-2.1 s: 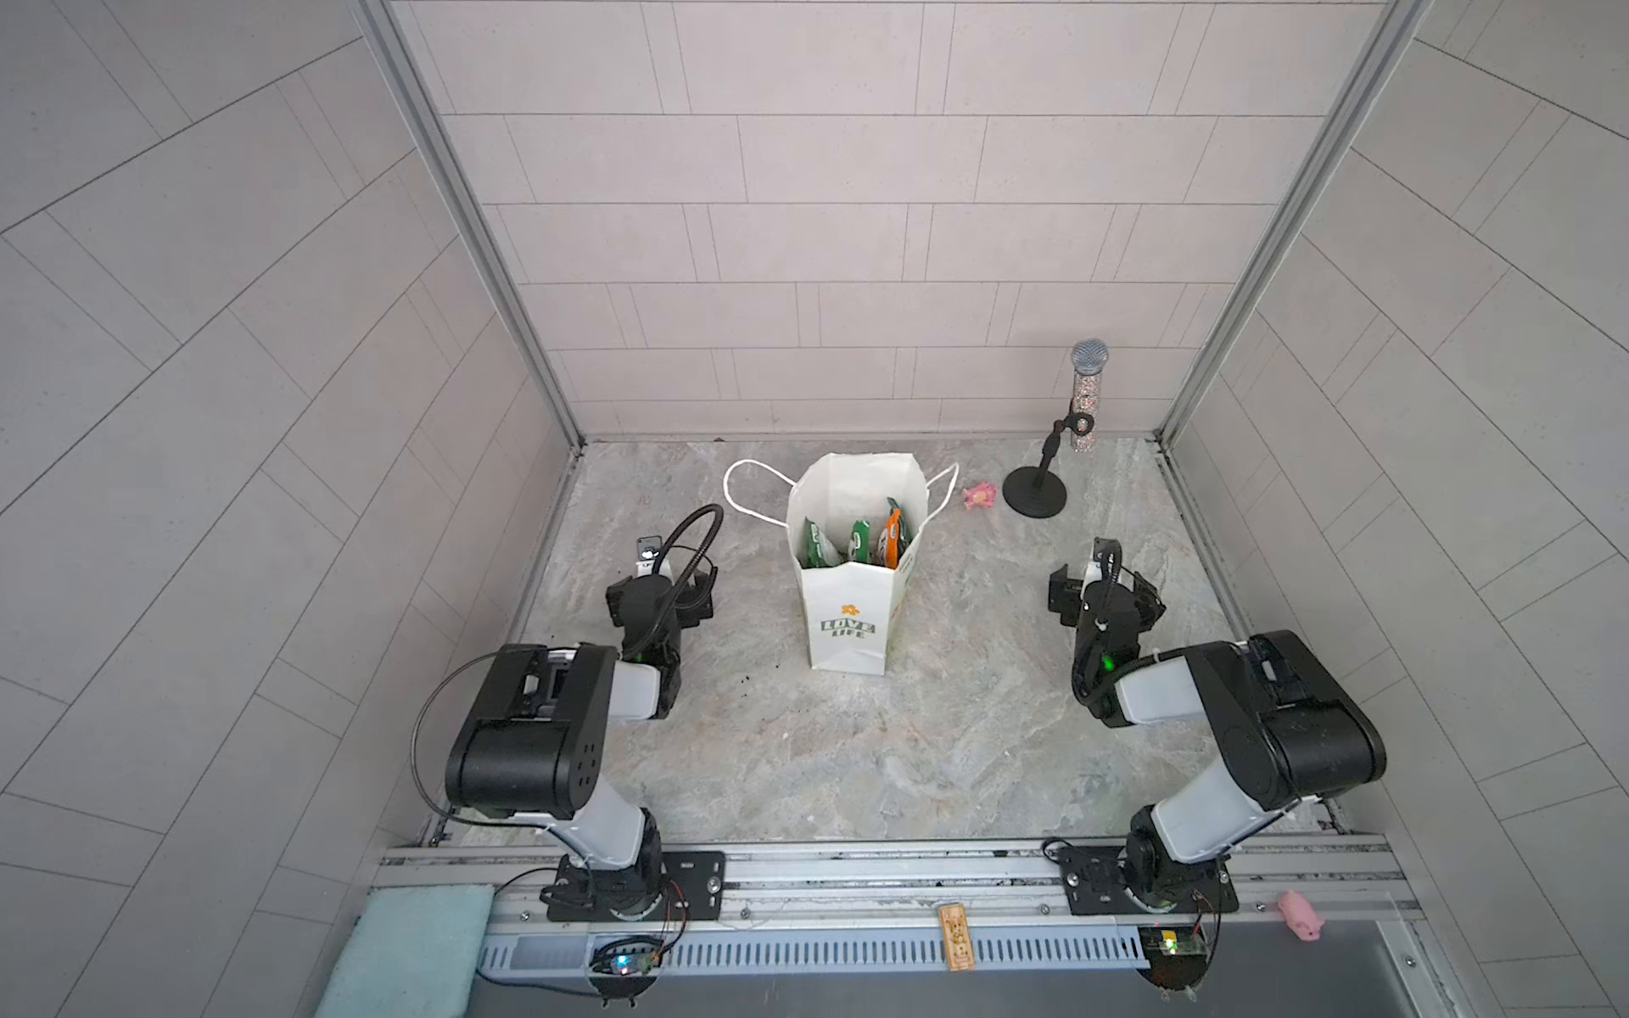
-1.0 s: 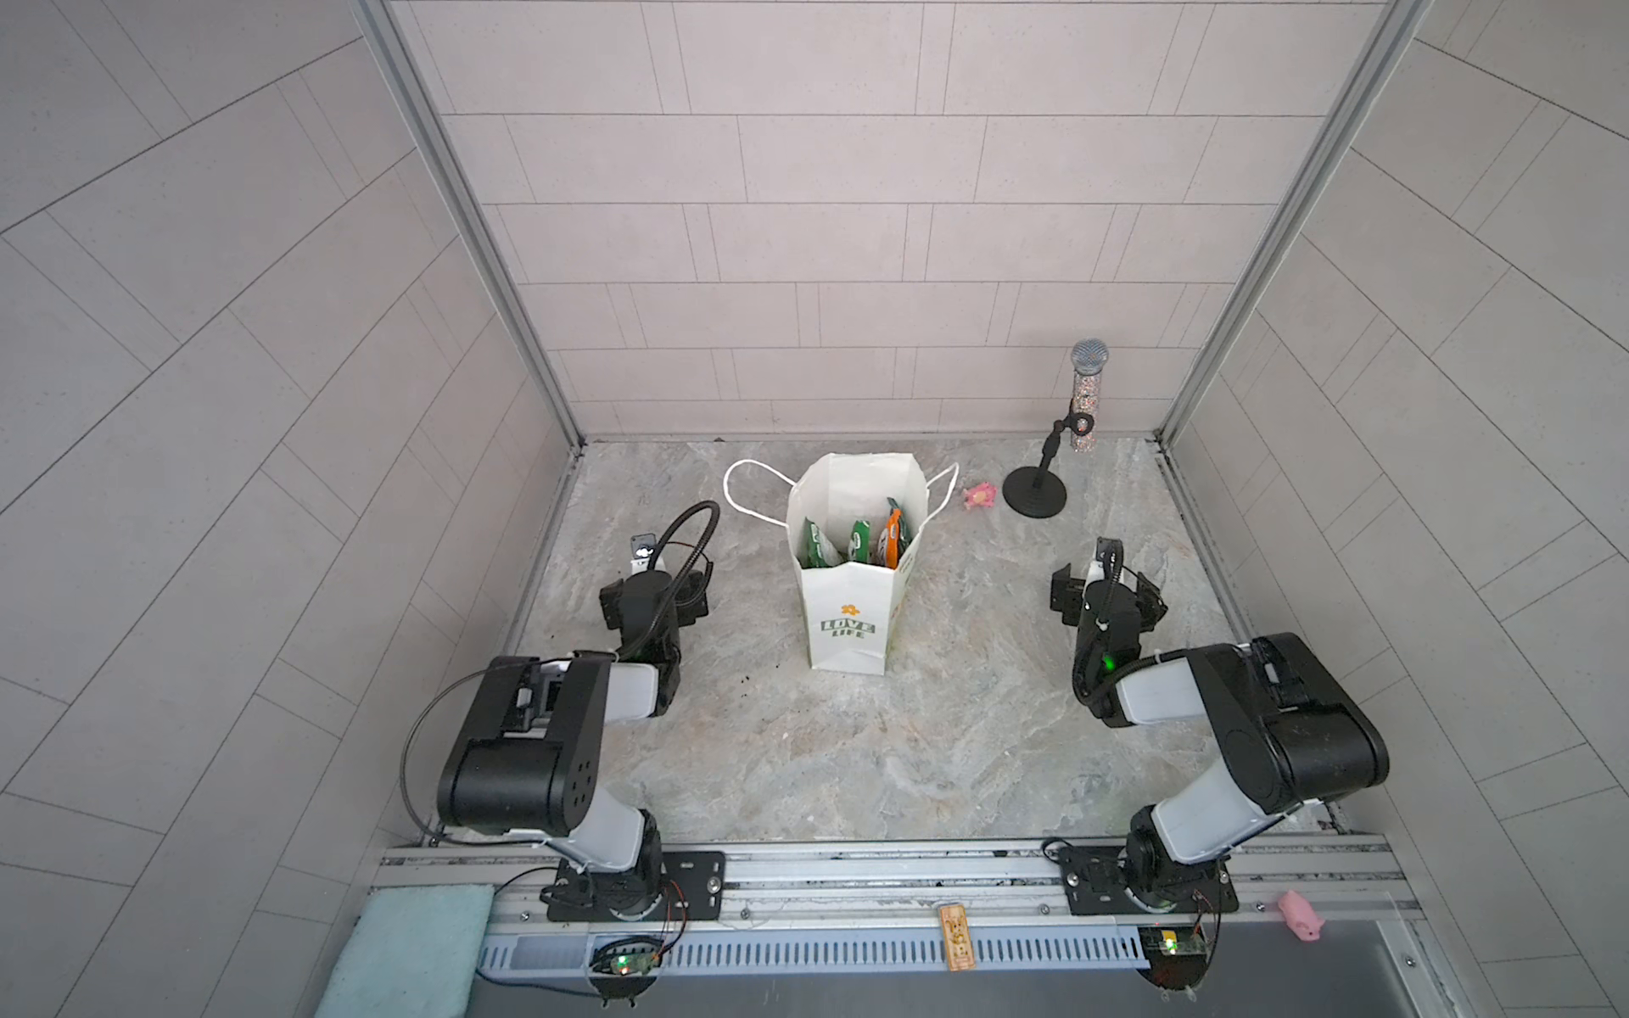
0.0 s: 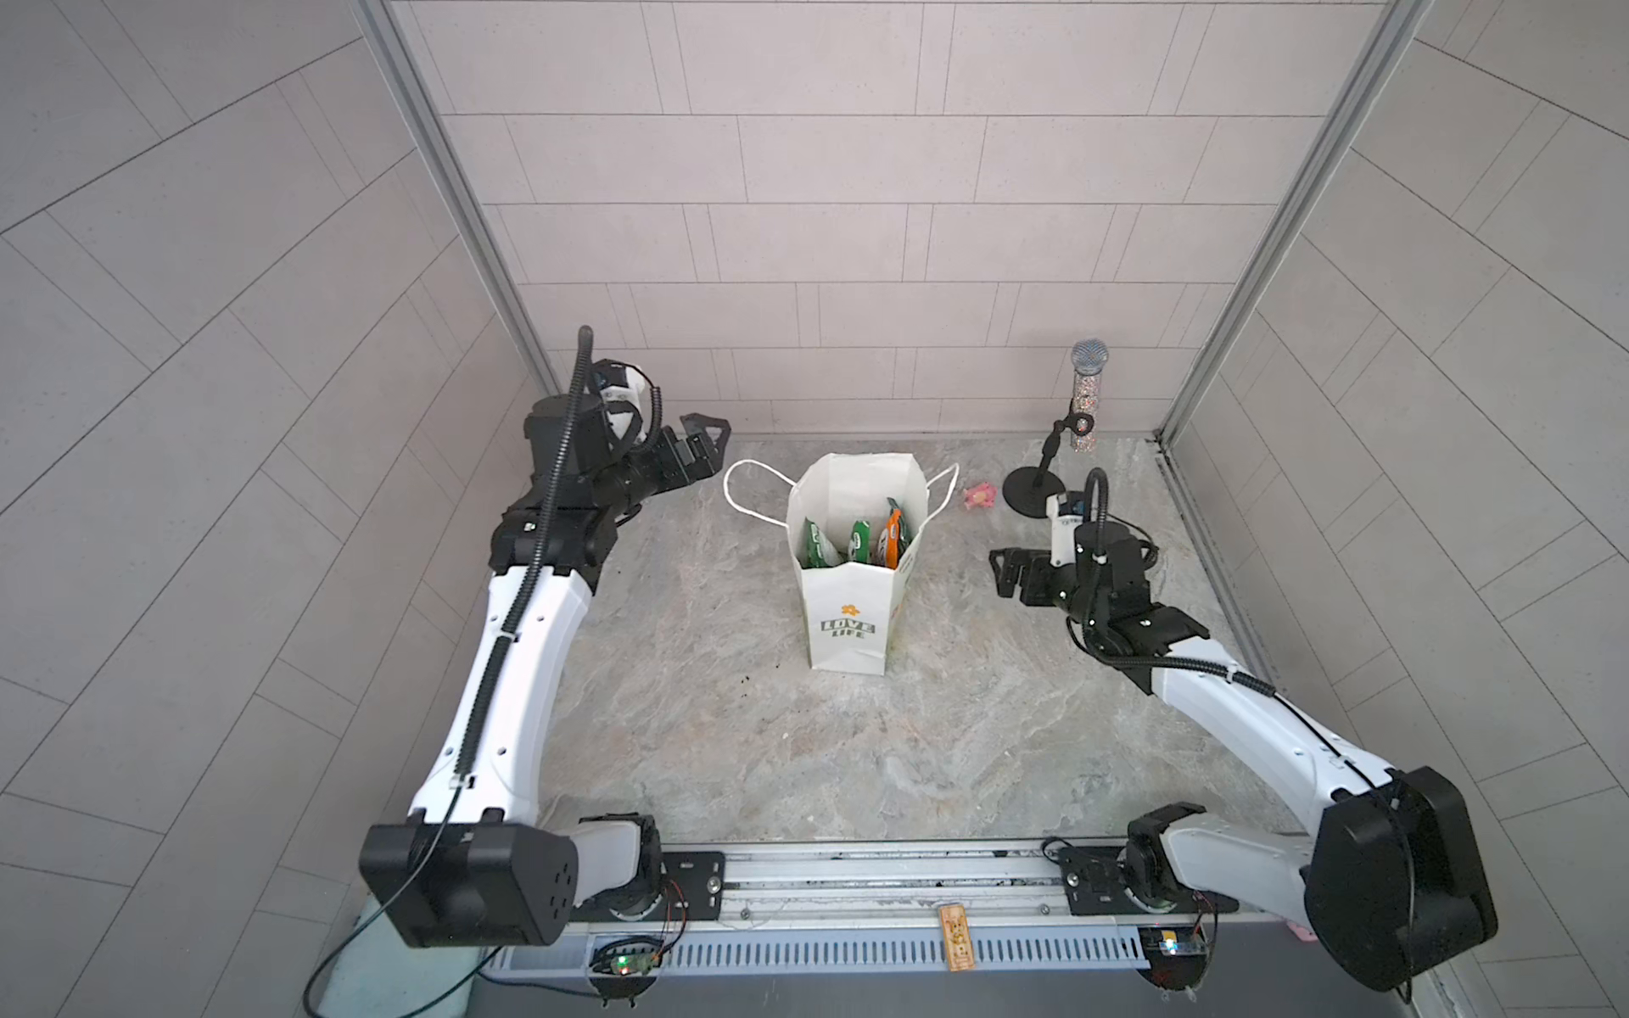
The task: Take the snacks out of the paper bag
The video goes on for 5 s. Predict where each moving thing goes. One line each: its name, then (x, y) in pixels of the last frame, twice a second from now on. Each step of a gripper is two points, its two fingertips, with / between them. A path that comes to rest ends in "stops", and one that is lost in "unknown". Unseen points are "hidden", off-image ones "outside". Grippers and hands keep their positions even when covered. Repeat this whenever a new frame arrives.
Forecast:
white paper bag: (855, 557) (855, 557) (855, 557) (832, 552) (809, 541) (806, 536) (820, 543) (836, 554) (856, 580) (863, 598) (863, 598)
green and yellow snack packet: (820, 557) (820, 557) (820, 557) (802, 552) (779, 535) (778, 529) (789, 539) (796, 551) (833, 574) (853, 583) (853, 583)
green and yellow snack packet: (858, 555) (858, 555) (858, 555) (840, 552) (812, 543) (807, 542) (821, 550) (832, 559) (852, 584) (863, 596) (863, 596)
orange snack packet: (888, 545) (888, 545) (888, 545) (873, 542) (850, 537) hidden (851, 547) (860, 561) (874, 590) (886, 603) (883, 603)
left gripper: (692, 417)/(728, 425) (724, 450)/(742, 458) (736, 468)/(741, 473) (738, 435)/(743, 440) (761, 417)/(766, 422) (805, 434)/(810, 439) (840, 462)/(845, 467) (864, 475)/(869, 480) (899, 490)/(905, 495) stops
right gripper: (1000, 590)/(993, 555) (962, 632)/(947, 598) (934, 652)/(916, 618) (899, 652)/(878, 621) (842, 646)/(821, 617) (848, 653)/(829, 624) (929, 662)/(918, 627) (1013, 616)/(1007, 578) (999, 597)/(970, 555) (947, 631)/(914, 596) (919, 626)/(896, 590)

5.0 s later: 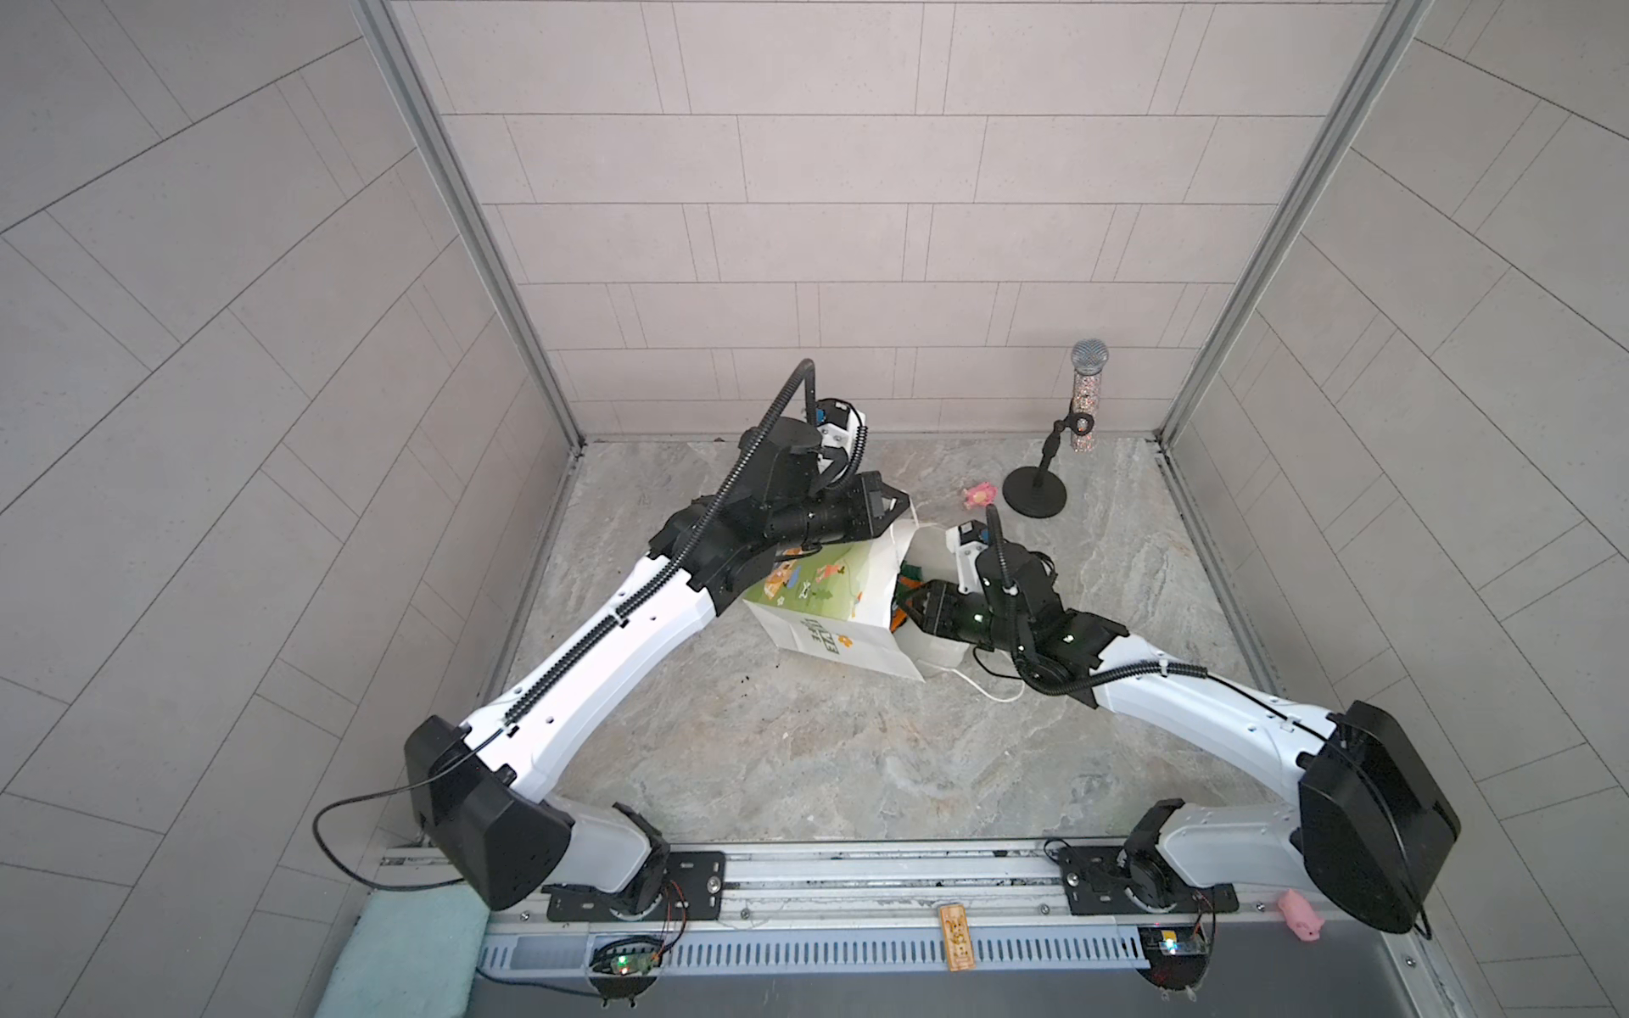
green and yellow snack packet: (853, 583) (853, 583) (853, 583) (853, 582) (855, 580) (871, 580) (885, 579) (908, 572) (952, 553) (1036, 526) (1054, 558)
left gripper: (906, 499)/(911, 504) (904, 499)/(909, 504) (904, 499)/(909, 504) (898, 500)/(903, 505) (883, 501)/(888, 506) (871, 501)/(876, 506) (859, 502)/(864, 507) (854, 504)/(859, 510) stops
right gripper: (919, 626)/(896, 590) (897, 615)/(880, 584) (885, 606)/(876, 583) (879, 595)/(876, 582) (876, 588)/(876, 580) (883, 583)/(883, 575) (896, 570)/(896, 564) (914, 554)/(914, 546) (952, 532)/(952, 525) (1037, 505)/(1037, 497) (1058, 540)/(1058, 533)

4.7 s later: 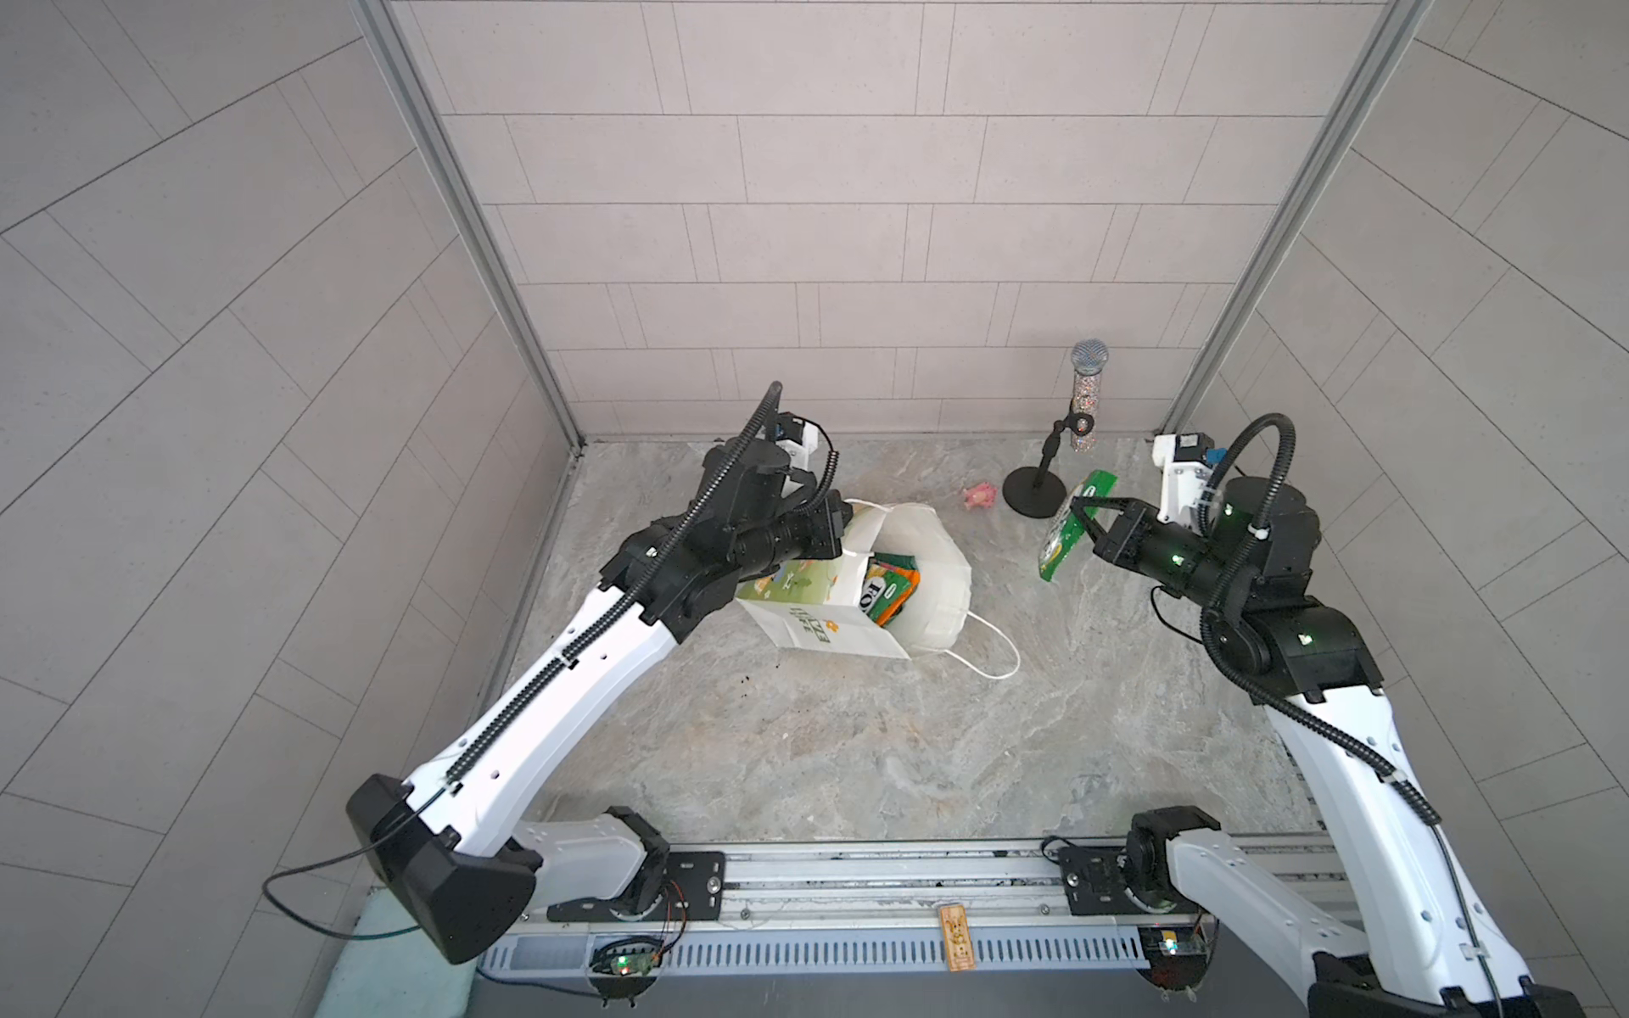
green and yellow snack packet: (1074, 524) (1044, 575) (1015, 561) (1004, 565) (1013, 570) (1019, 570) (1024, 570) stops
right gripper: (1072, 506)/(1072, 499) (1051, 557)/(1051, 550) (1021, 543)/(1021, 536) (1027, 552)/(1027, 544) (1045, 561)/(1045, 551) (1042, 564)/(1039, 553) (1033, 566)/(1028, 554) (1024, 567)/(1016, 555) (941, 608)/(932, 596) (895, 624)/(885, 609) (885, 616)/(876, 600)

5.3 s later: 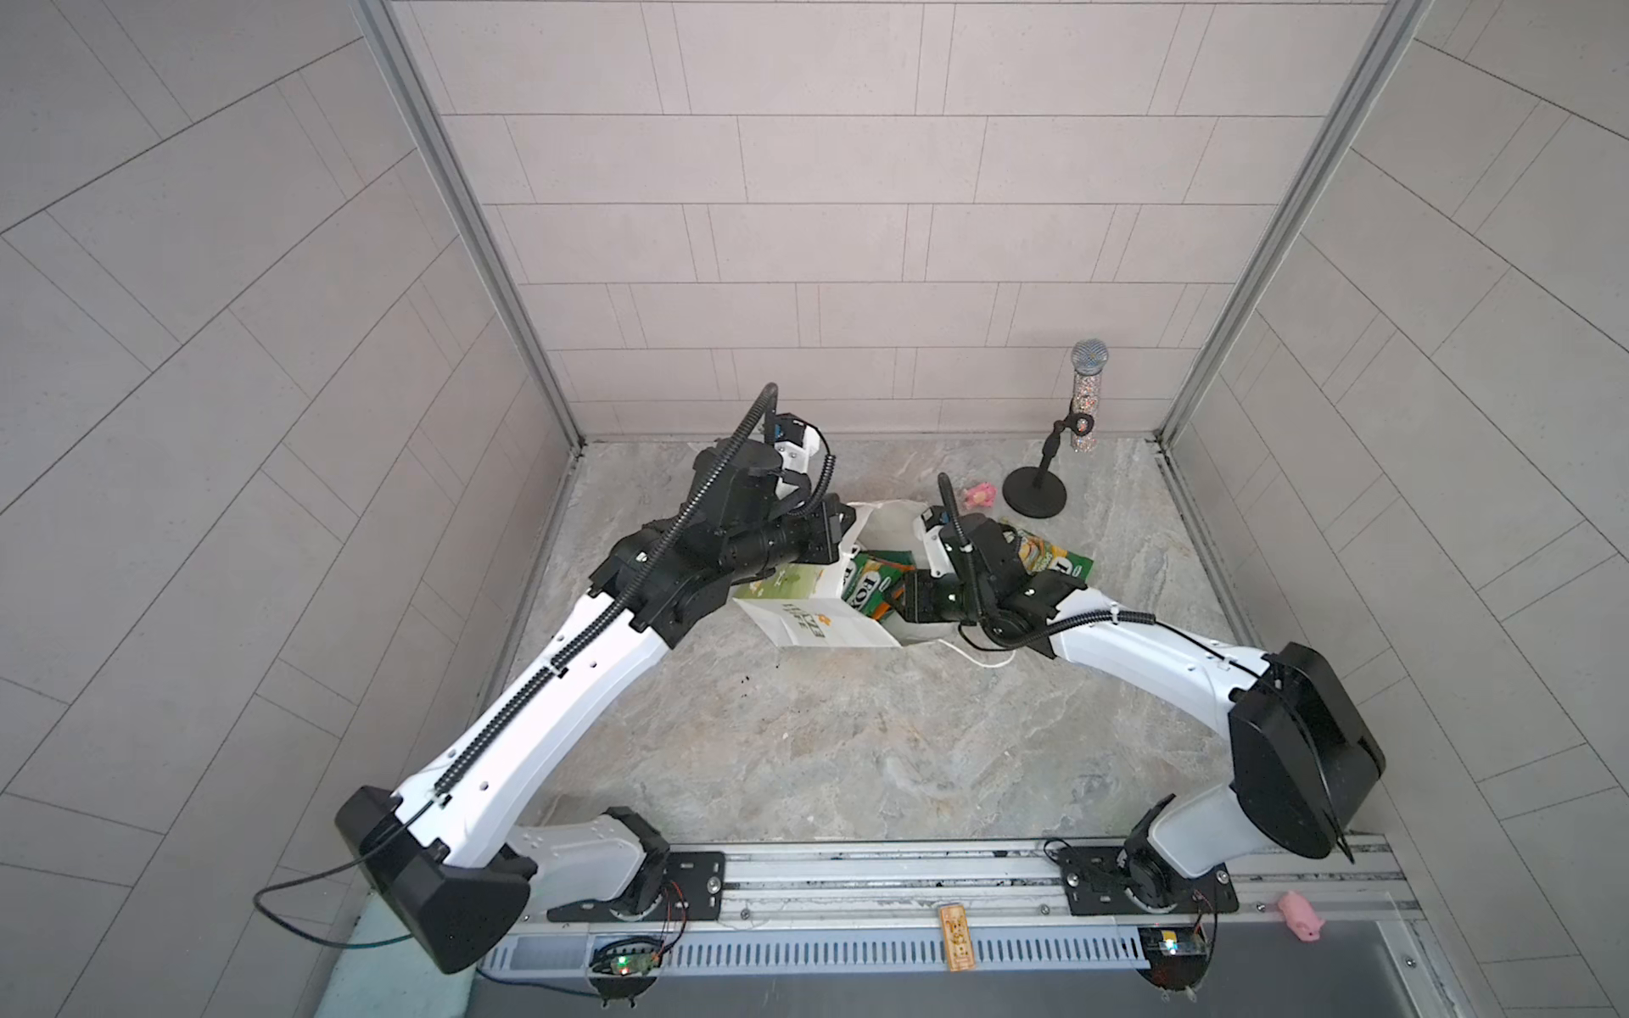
green and yellow snack packet: (855, 585) (854, 584) (853, 583) (853, 583) (853, 583) (853, 583) (855, 583) (869, 583) (882, 581) (900, 573) (932, 558)
right gripper: (883, 608)/(876, 590) (882, 605)/(874, 585) (879, 601)/(871, 581) (873, 596)/(868, 579) (868, 590)/(865, 577) (864, 585)/(864, 576) (871, 585)/(871, 578) (885, 577)/(885, 569) (894, 567)/(894, 559) (906, 549)/(906, 541) (936, 533)/(936, 525)

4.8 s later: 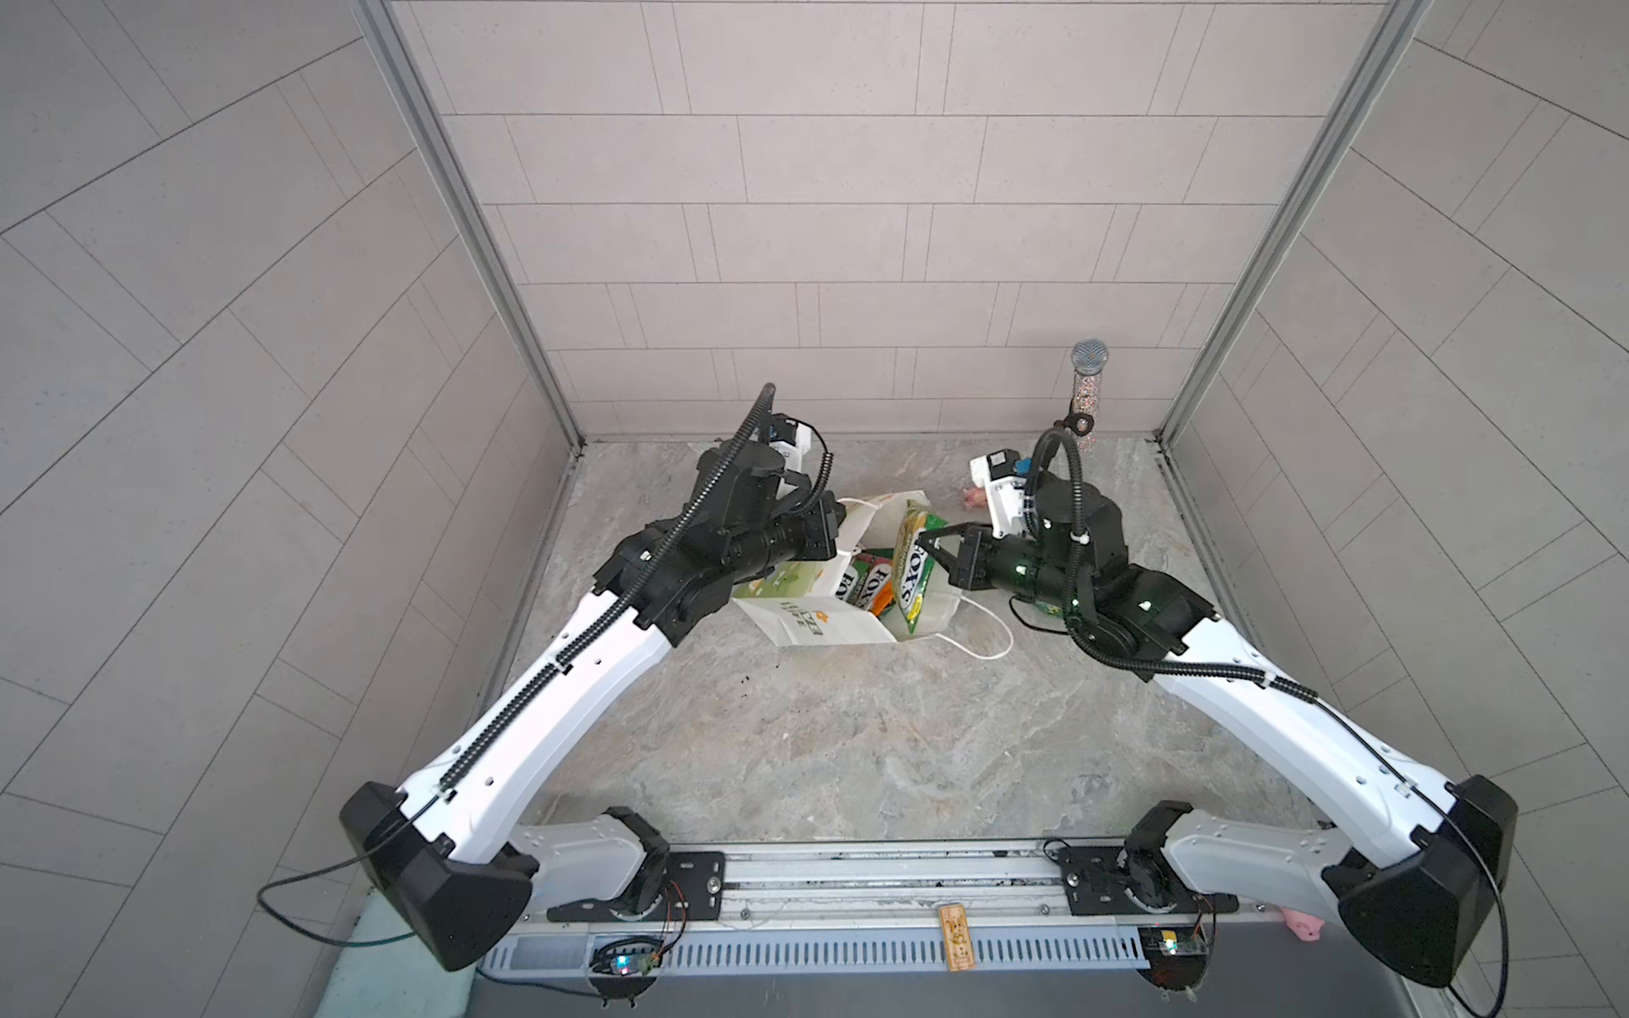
green and yellow snack packet: (914, 565) (959, 548) (1039, 553) (1056, 580) (1014, 616) (987, 629) (985, 639) (1001, 652) (1011, 657) stops
right gripper: (916, 540)/(916, 532) (966, 523)/(966, 515) (1048, 518)/(1048, 511) (1054, 555)/(1054, 547) (1018, 591)/(1018, 583) (1000, 603)/(1000, 596) (1014, 617)/(1014, 610) (1041, 635)/(1039, 625) (1054, 639)/(1050, 626) (1058, 635)/(1051, 618) (1006, 624)/(998, 608)

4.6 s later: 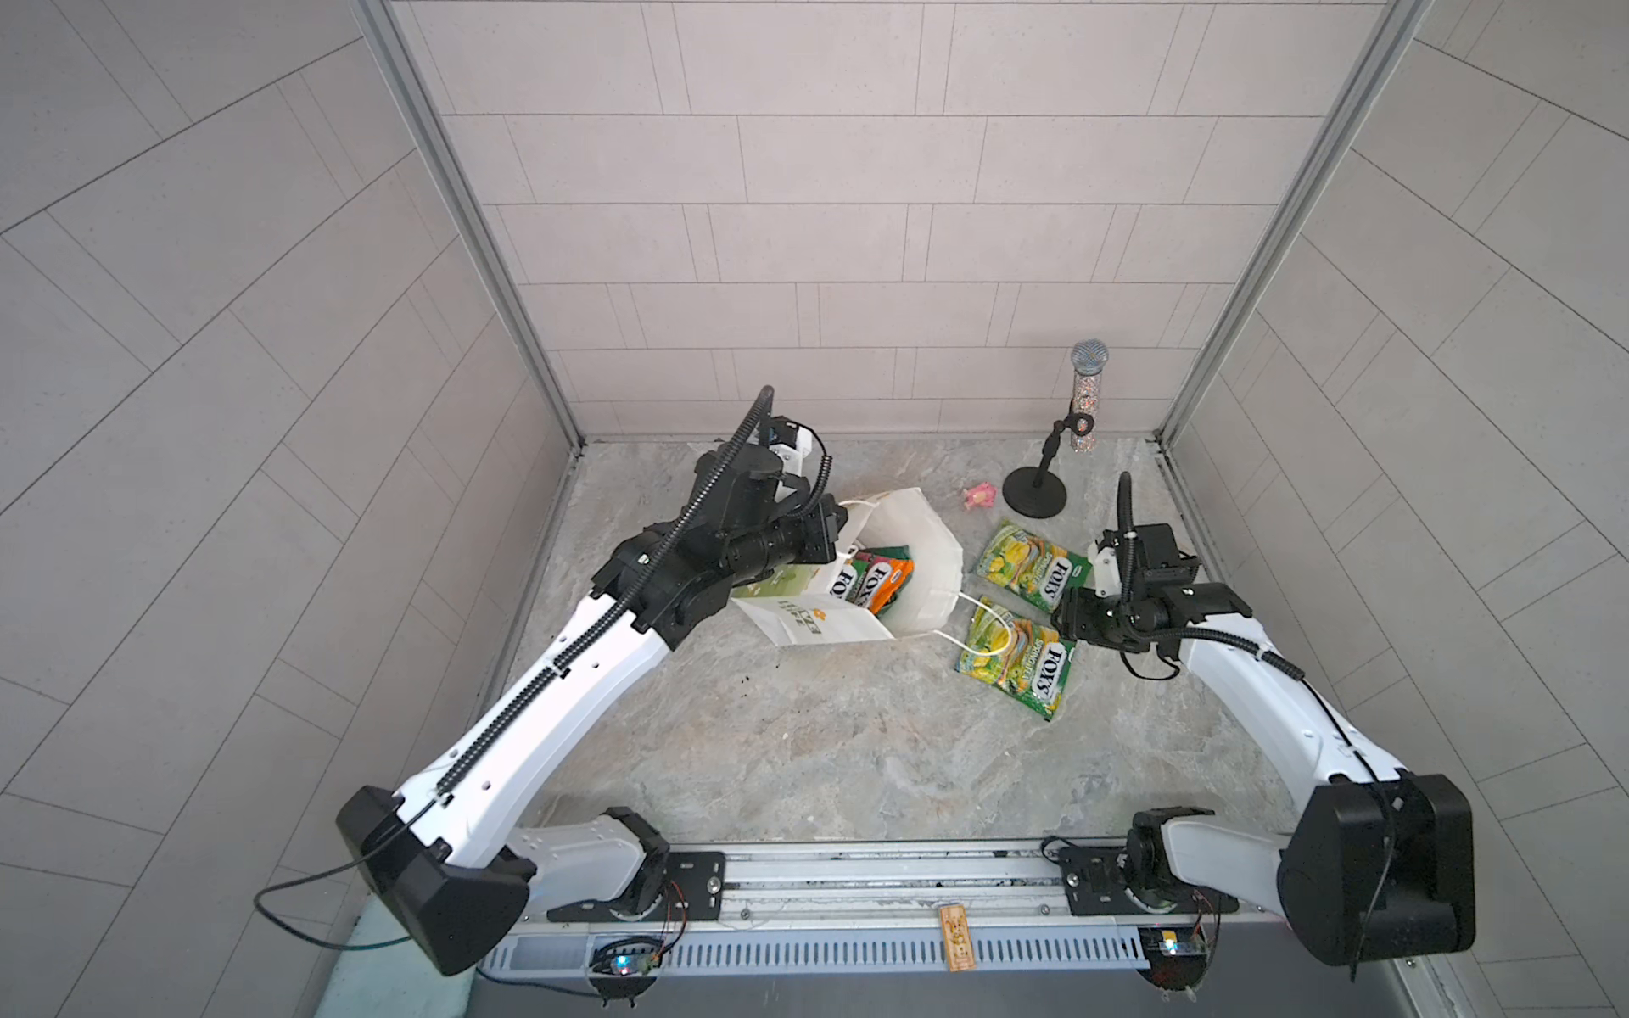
left gripper: (843, 512)/(848, 517) (855, 517)/(860, 522) (868, 523)/(873, 528) stops
right gripper: (1059, 634)/(1051, 616) (993, 622)/(984, 605) (927, 611)/(917, 595) (907, 625)/(894, 612) (905, 626)/(895, 611) (904, 626)/(896, 608) (896, 621)/(890, 601) (889, 616)/(884, 593) stops

